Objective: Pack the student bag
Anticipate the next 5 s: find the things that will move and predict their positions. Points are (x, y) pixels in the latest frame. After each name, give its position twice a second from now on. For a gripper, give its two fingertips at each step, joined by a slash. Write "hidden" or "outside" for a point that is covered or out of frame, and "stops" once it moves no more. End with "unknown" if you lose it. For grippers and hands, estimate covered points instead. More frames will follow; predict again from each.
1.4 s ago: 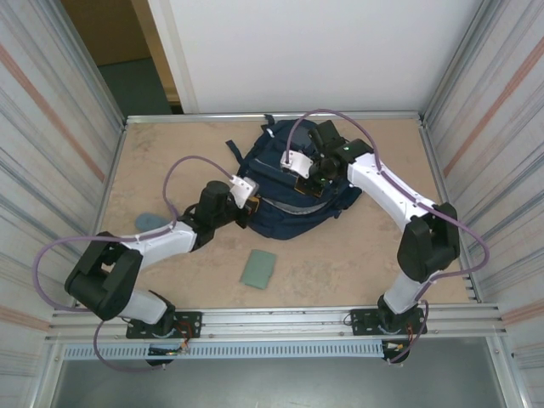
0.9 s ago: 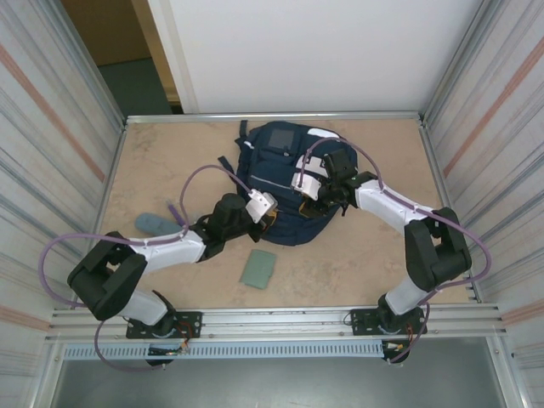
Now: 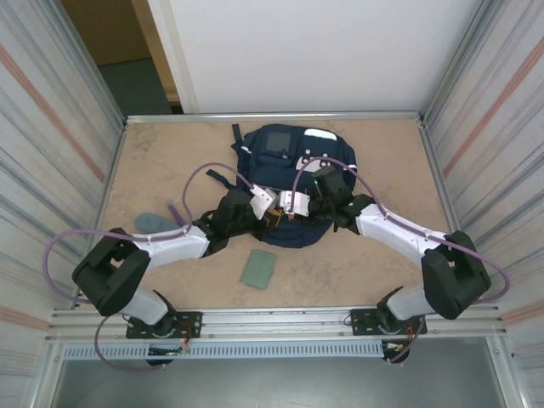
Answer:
navy blue backpack: (294, 184) (295, 184) (295, 184) (300, 187) (305, 190) (301, 193) (296, 194) (292, 189) stops
robot's left gripper: (280, 214)/(280, 214) (277, 213)/(277, 213) (264, 207)/(264, 207) (265, 205)/(265, 205) (282, 211)/(283, 212) (253, 194)/(253, 194) (240, 187)/(246, 189) (216, 196)/(226, 194) (195, 222)/(210, 216) (191, 230)/(206, 224) (146, 230)/(169, 209)
robot's right gripper: (288, 211)/(289, 201) (291, 216)/(293, 202) (294, 205)/(295, 204) (294, 211)/(297, 201) (291, 208)/(291, 206) (292, 207)/(292, 207) (288, 209)/(289, 208) (273, 211)/(274, 210) (269, 211)/(269, 211) stops

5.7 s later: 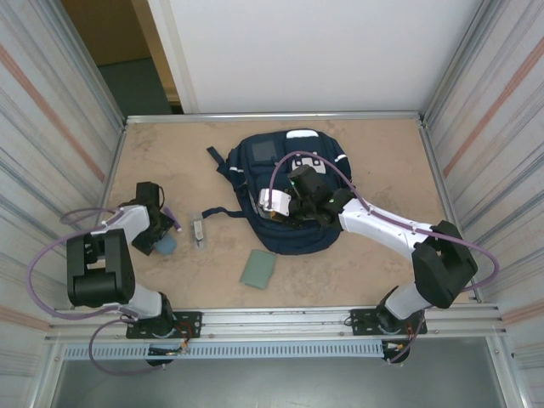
light blue glasses case: (156, 235) (156, 231) (199, 200) (230, 190) (240, 192) (257, 186) (319, 161) (346, 163) (374, 165) hidden hidden
robot's left gripper: (148, 246)/(162, 229) (149, 240)/(160, 226) (189, 203)/(205, 195) (227, 195)/(240, 186) (241, 200)/(249, 188) (240, 202)/(253, 186) (253, 199)/(272, 199) (294, 202)/(302, 222) (307, 198)/(308, 202) (317, 161)/(317, 162) (320, 154)/(320, 154)
robot's right gripper: (271, 210)/(271, 209) (269, 215)/(270, 207) (260, 218)/(271, 187) (245, 213)/(264, 204) (238, 208)/(258, 203) (243, 202)/(251, 201) (322, 171)/(330, 174) (360, 170)/(367, 175) (368, 177)/(376, 182) (361, 186)/(369, 191) (330, 194)/(336, 200)

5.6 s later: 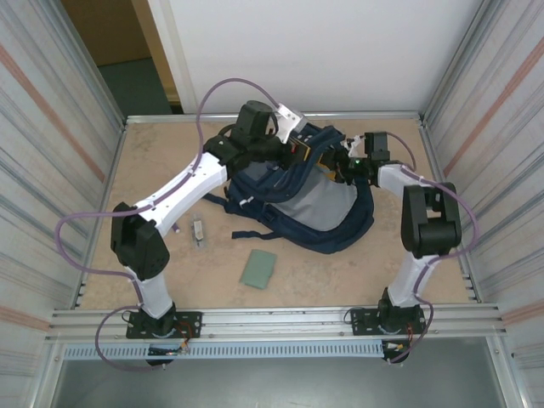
navy blue backpack: (301, 189) (296, 196) (294, 199) (294, 200) (294, 200) (287, 195) (286, 192) (285, 181) (283, 177) stops
robot's left gripper: (308, 149)/(308, 149) (303, 157)/(303, 157) (299, 160)/(299, 160) (299, 159)/(299, 159) (302, 162)/(302, 162) (294, 160)/(294, 160) (295, 148)/(295, 149) (299, 149)/(303, 153) (265, 180)/(279, 185) (241, 259)/(247, 259) (252, 271)/(252, 271)
robot's right gripper: (317, 161)/(322, 168) (309, 165)/(314, 175) (309, 170)/(318, 183) (316, 178)/(328, 189) (318, 180)/(323, 185) (300, 165)/(305, 170) (314, 166)/(326, 174) (321, 210)/(337, 218) (293, 258)/(310, 258) (263, 274)/(278, 273) (257, 273)/(269, 274)

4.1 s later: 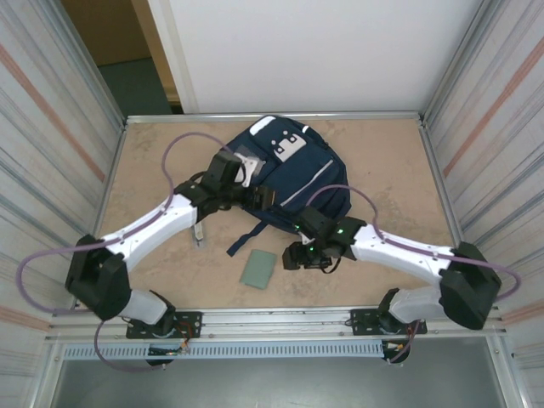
navy blue backpack: (282, 176) (282, 176) (282, 176) (282, 176) (282, 176) (282, 176) (282, 176) (281, 178) (279, 186) stops
green wallet: (258, 269) (258, 269) (259, 269) (262, 262) (343, 192) (384, 173) (383, 178) (363, 184) (320, 193) (278, 192) (268, 180)
robot's left gripper: (256, 193)/(271, 197) (242, 265)/(246, 265) (253, 271)/(253, 271) (249, 255)/(250, 255) (277, 196)/(284, 203) (306, 184)/(315, 195) (316, 192)/(320, 199) (314, 191)/(314, 191) (282, 142)/(283, 142) (287, 141)/(287, 142) (289, 138)/(289, 139)
robot's right gripper: (285, 264)/(302, 263) (261, 275)/(275, 274) (258, 273)/(268, 274) (260, 269)/(264, 269) (340, 188)/(344, 189) (382, 177)/(385, 179) (381, 184)/(384, 186) (373, 189)/(376, 190) (323, 200)/(326, 197) (293, 190)/(294, 187) (274, 165)/(273, 160)

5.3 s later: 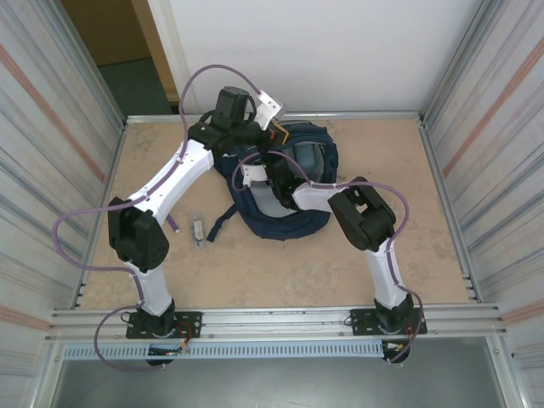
green wallet: (264, 173) (269, 174) (273, 175) (277, 175) hidden hidden hidden hidden hidden hidden hidden
robot's left gripper: (287, 134)/(287, 134) (290, 136)/(291, 136) (291, 140)/(291, 140) (293, 140)/(293, 140) (298, 143)/(299, 143) (297, 143)/(297, 143) (307, 159)/(307, 159) (297, 176)/(309, 185) (235, 178)/(250, 178) (244, 186)/(256, 184) (251, 189)/(251, 189)
robot's right gripper: (271, 156)/(269, 147) (284, 175)/(285, 160) (287, 183)/(291, 173) (285, 189)/(287, 188) (273, 173)/(274, 173) (277, 179)/(282, 179) (321, 196)/(330, 193) (342, 206)/(360, 205) (323, 200)/(341, 202) (320, 206)/(336, 208) (326, 181)/(340, 185)

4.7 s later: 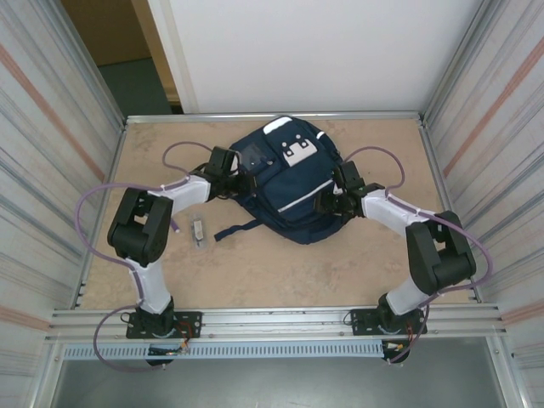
robot's left gripper: (247, 185)/(252, 184) (253, 192)/(253, 192) (250, 193)/(250, 193) (255, 197)/(255, 196) (263, 201)/(263, 201) stops
robot's right gripper: (320, 203)/(335, 206) (328, 174)/(343, 178) (275, 200)/(288, 200) (263, 230)/(269, 212) (266, 218)/(268, 203) (276, 215)/(279, 203) (279, 210)/(280, 207) (283, 210)/(285, 206) (278, 221)/(285, 209) (273, 222)/(280, 209) (271, 223)/(277, 210)

